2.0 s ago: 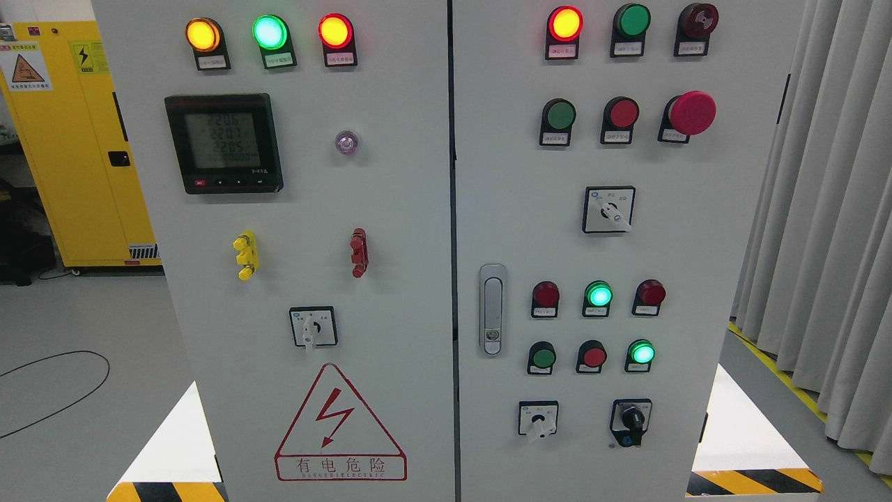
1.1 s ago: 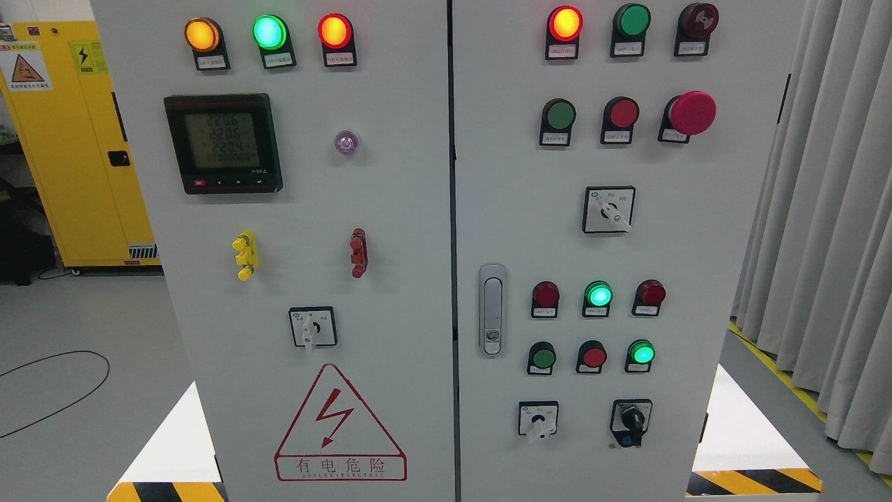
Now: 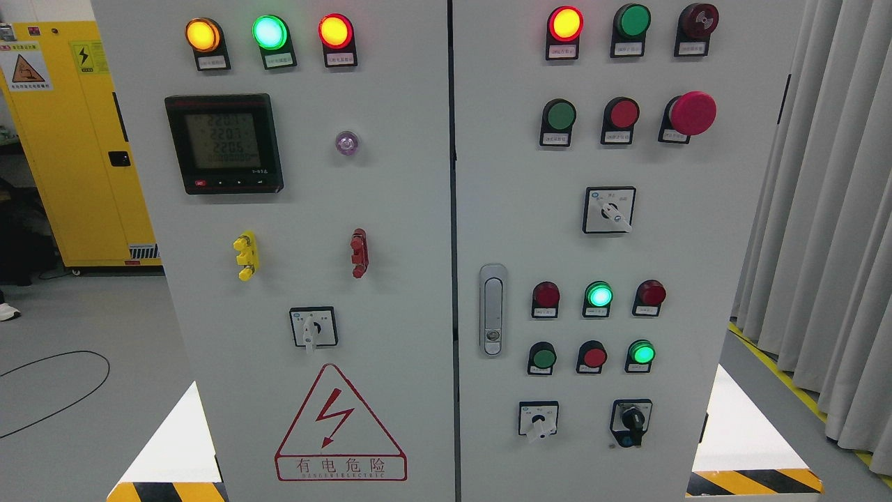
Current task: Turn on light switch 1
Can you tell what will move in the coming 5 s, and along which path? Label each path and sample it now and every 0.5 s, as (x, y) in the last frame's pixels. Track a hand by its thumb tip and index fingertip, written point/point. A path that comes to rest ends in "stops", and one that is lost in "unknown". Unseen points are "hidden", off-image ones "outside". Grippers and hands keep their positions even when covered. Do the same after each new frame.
left robot hand: outside outside outside outside (322, 488)/(309, 489) (318, 454)/(306, 456) (314, 429)/(301, 433) (314, 408)/(300, 412) (314, 388)/(299, 392) (316, 371)/(302, 376) (314, 361)/(300, 366)

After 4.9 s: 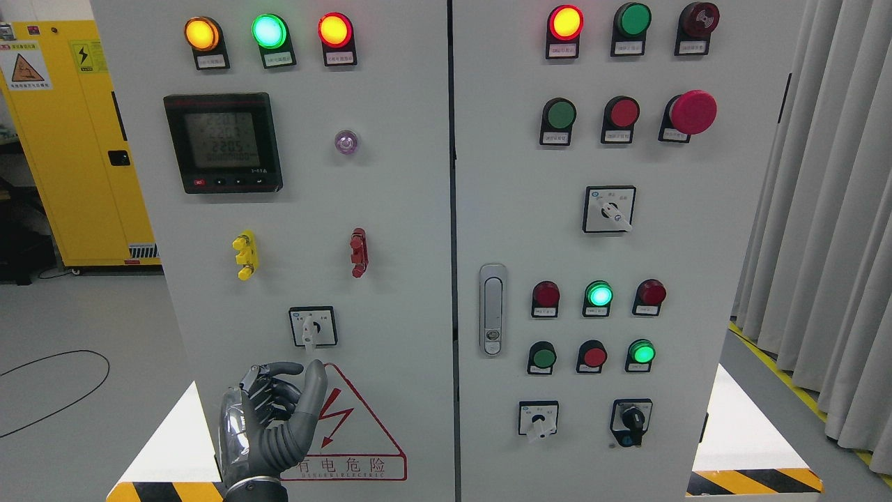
left robot hand: (315, 363)/(301, 368) (312, 357)/(298, 363) (312, 351)/(298, 358) (314, 346)/(300, 353) (316, 341)/(301, 349) (318, 338)/(302, 346) (319, 334)/(302, 343) stops

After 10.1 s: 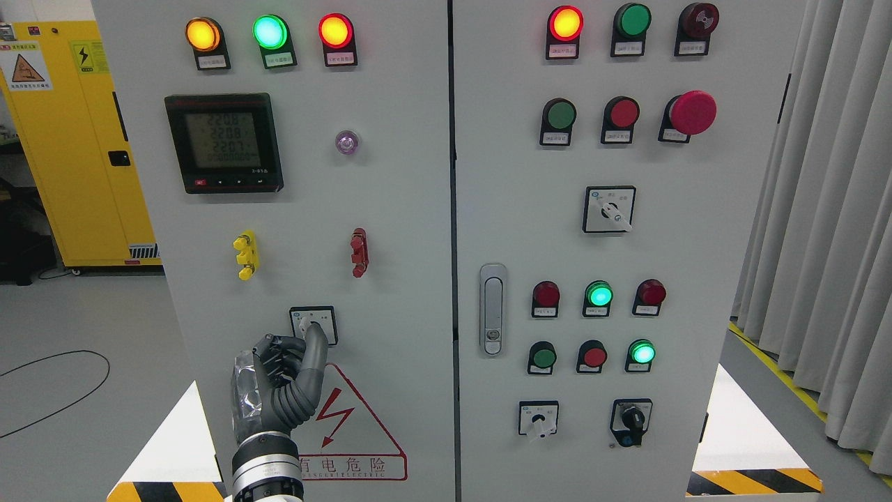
left robot hand: (314, 323)/(305, 343) (313, 323)/(304, 341) (311, 323)/(302, 341) (309, 323)/(302, 342) (311, 324)/(303, 342) (319, 326)/(307, 344) (322, 326)/(309, 346) (324, 326)/(310, 347) (316, 337)/(305, 356) (300, 375)/(289, 390) (280, 431)/(270, 441)

